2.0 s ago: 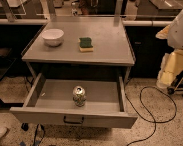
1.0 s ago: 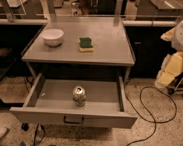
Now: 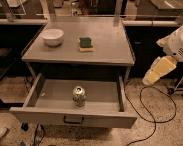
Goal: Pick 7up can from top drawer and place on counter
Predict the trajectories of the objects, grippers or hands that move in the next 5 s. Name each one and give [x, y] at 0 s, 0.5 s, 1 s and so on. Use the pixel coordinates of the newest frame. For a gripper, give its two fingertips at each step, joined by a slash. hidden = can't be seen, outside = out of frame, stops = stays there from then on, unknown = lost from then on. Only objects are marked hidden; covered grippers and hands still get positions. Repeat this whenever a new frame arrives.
robot gripper with yellow fingers: [145, 83]/[157, 42] [136, 91]/[149, 51] [125, 96]/[138, 58] [121, 99]/[136, 62] [116, 101]/[132, 64] [110, 102]/[127, 67] [104, 103]/[122, 70] [97, 104]/[116, 72] [90, 106]/[110, 75] [86, 105]/[106, 77] [83, 105]/[103, 78]

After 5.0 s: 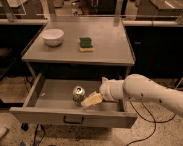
7up can: [79, 96] [79, 96] [79, 96] [79, 96] [79, 95] [80, 93] [80, 91] [80, 91] [81, 89] [84, 83] [85, 76]
robot gripper with yellow fingers: [83, 105]/[103, 78] [81, 104]/[101, 79] [78, 105]/[98, 80] [76, 105]/[95, 81] [76, 103]/[92, 83] [77, 99]/[89, 86] [78, 96]/[85, 88] [78, 96]/[85, 88] [78, 94]/[85, 85] [81, 88]/[89, 80] [81, 83]/[90, 74]

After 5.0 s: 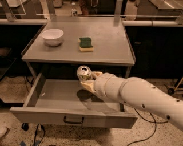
7up can: [85, 76] [87, 72] [95, 63] [102, 53] [101, 39] [103, 37] [106, 36] [109, 37] [110, 41] [110, 44] [109, 45]
robot gripper with yellow fingers: [81, 83]/[90, 74] [83, 78]/[92, 69] [91, 70]/[101, 61] [98, 59]/[108, 51] [97, 43]/[106, 36] [99, 42]/[108, 35] [102, 40]/[111, 34] [105, 40]/[113, 35] [105, 44]/[114, 38] [105, 46]/[114, 41] [105, 48]/[114, 42]

